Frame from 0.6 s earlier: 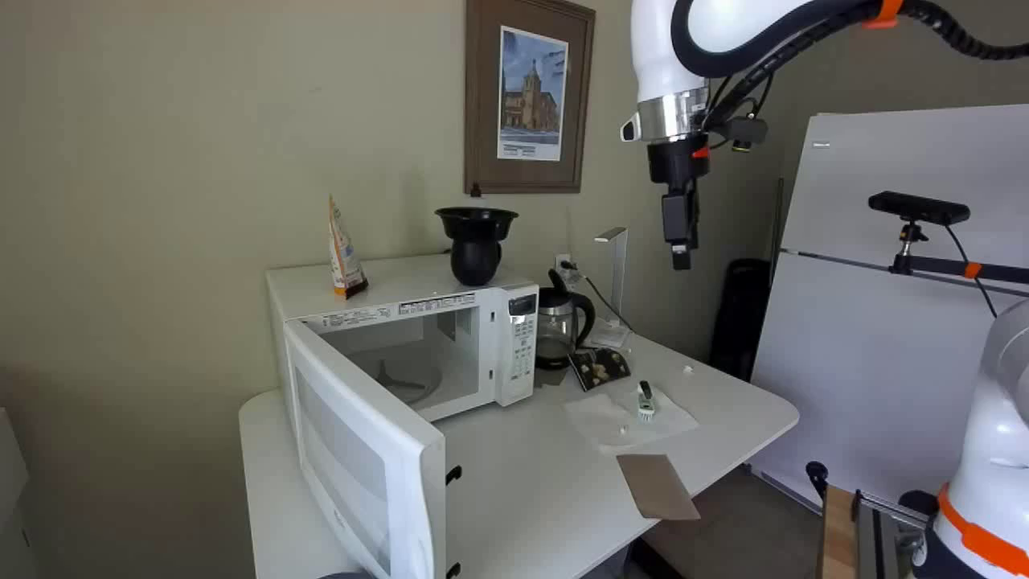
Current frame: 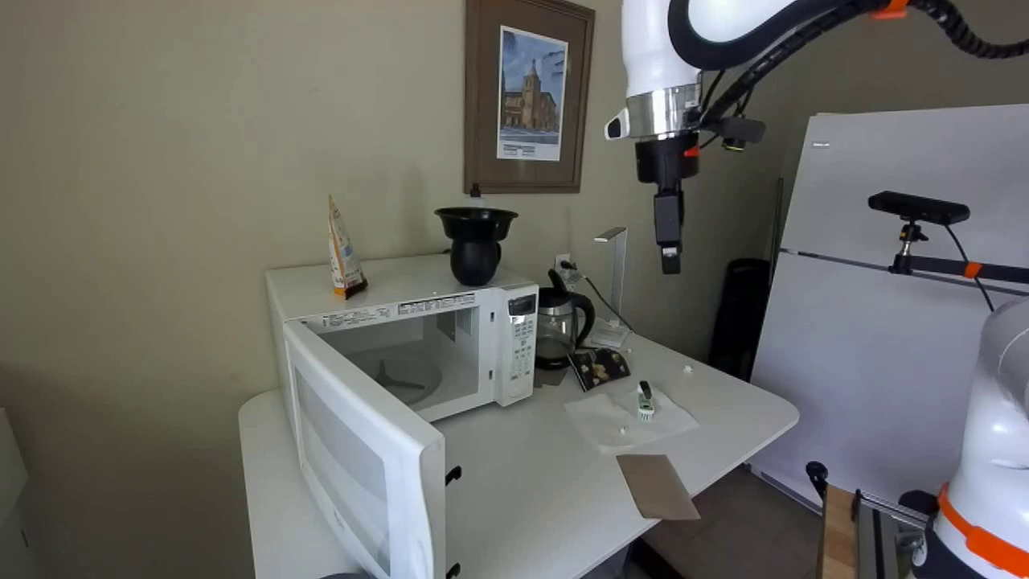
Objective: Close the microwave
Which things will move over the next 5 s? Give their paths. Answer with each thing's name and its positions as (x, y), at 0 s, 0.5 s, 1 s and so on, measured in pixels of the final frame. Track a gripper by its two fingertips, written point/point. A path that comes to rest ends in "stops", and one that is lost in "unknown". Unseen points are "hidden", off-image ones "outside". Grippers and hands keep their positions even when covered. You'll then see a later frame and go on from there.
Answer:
white microwave door: (363, 454) (363, 454) (363, 454) (365, 454) (374, 451) (396, 438) (413, 419) (414, 410) (414, 400) (413, 392) (409, 385)
gripper: (676, 253)/(674, 272) (572, 295)/(588, 333) (428, 358)/(432, 382) (377, 424)/(377, 425) (406, 444)/(406, 444) (444, 410)/(444, 410) (486, 372)/(486, 372) (500, 354)/(500, 354) (500, 351)/(500, 351) (498, 339)/(498, 340) (479, 324)/(479, 324)

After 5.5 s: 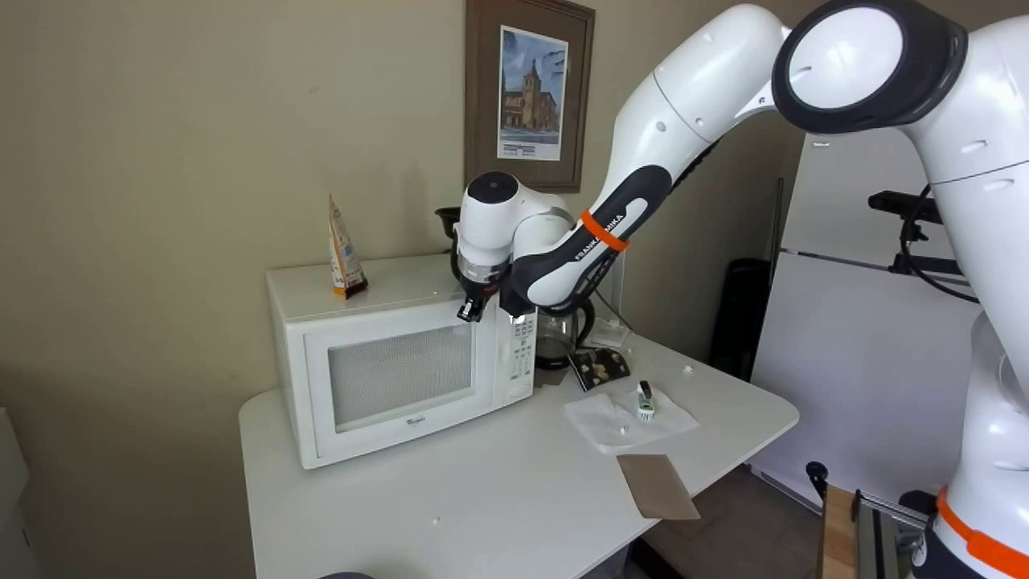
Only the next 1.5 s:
gripper: (475, 318)/(475, 318) (489, 344)/(488, 344) (564, 315)/(550, 327) (617, 326)/(583, 337)

